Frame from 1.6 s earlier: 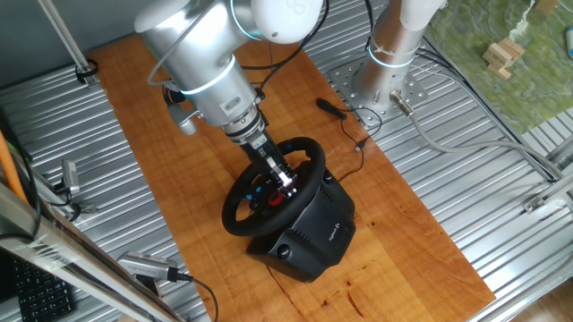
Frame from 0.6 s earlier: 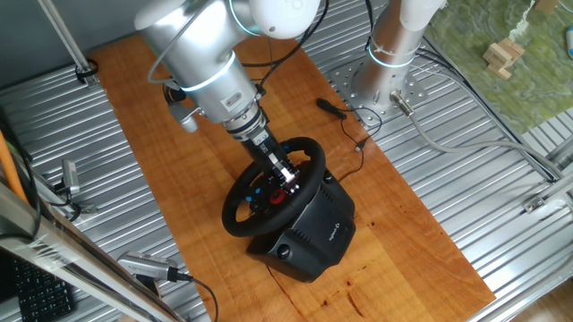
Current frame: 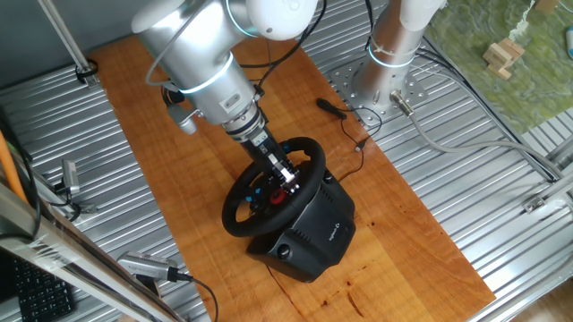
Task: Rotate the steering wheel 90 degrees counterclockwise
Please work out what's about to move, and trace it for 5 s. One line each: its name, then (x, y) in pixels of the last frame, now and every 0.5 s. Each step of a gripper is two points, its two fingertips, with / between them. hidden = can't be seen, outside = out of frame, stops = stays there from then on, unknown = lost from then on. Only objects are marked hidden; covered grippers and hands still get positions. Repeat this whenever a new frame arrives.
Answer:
gripper: (297, 194)/(297, 194) (296, 194)/(296, 194) (297, 194)/(297, 194) (296, 195)/(296, 195) (297, 194)/(297, 194) (297, 194)/(297, 194) (296, 194)/(296, 194) (297, 192)/(297, 192) (300, 188)/(300, 188) (303, 185)/(303, 185) (304, 182)/(304, 182)

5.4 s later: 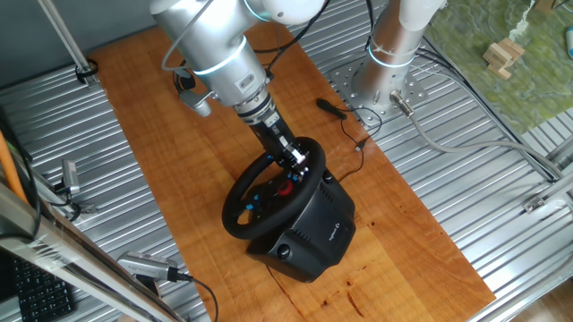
gripper: (304, 179)/(304, 179) (306, 175)/(306, 175) (308, 170)/(308, 170) (307, 167)/(307, 167) (307, 166)/(307, 166) (305, 163)/(305, 163) (302, 162)/(302, 162) (302, 163)/(302, 163) (301, 162)/(301, 162) stops

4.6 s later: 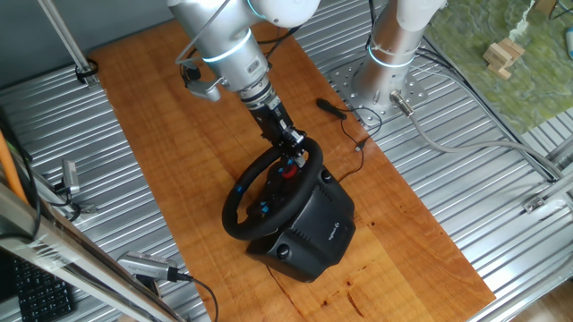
gripper: (299, 162)/(299, 162) (296, 161)/(296, 161) (295, 161)/(295, 161) (295, 160)/(295, 160) (295, 156)/(295, 156) (294, 154)/(294, 154) stops

